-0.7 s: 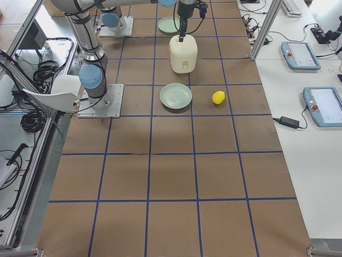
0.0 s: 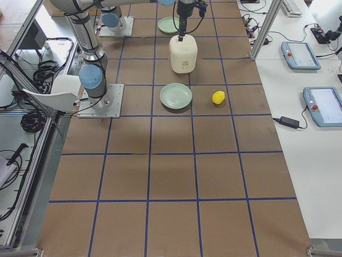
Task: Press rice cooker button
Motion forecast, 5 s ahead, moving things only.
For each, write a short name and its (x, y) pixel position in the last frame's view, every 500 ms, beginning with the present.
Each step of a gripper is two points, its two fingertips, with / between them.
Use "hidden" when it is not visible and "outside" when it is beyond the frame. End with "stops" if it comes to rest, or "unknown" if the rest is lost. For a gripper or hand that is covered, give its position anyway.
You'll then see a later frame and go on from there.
black robot gripper: (180, 41)/(181, 41) (182, 40)/(183, 40) (184, 39)/(185, 39) (185, 39)/(187, 39) (186, 40)/(187, 40) (187, 41)/(188, 41) (188, 43)/(189, 43) (188, 45)/(189, 45) (188, 48)/(189, 48) (188, 49)/(189, 49) (187, 41)/(188, 41)

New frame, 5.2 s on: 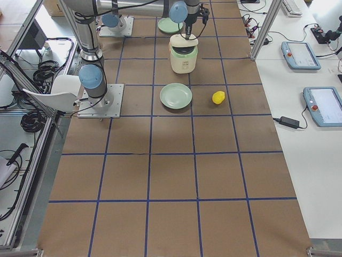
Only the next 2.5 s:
cream rice cooker lid: (184, 40) (182, 33) (180, 26) stops

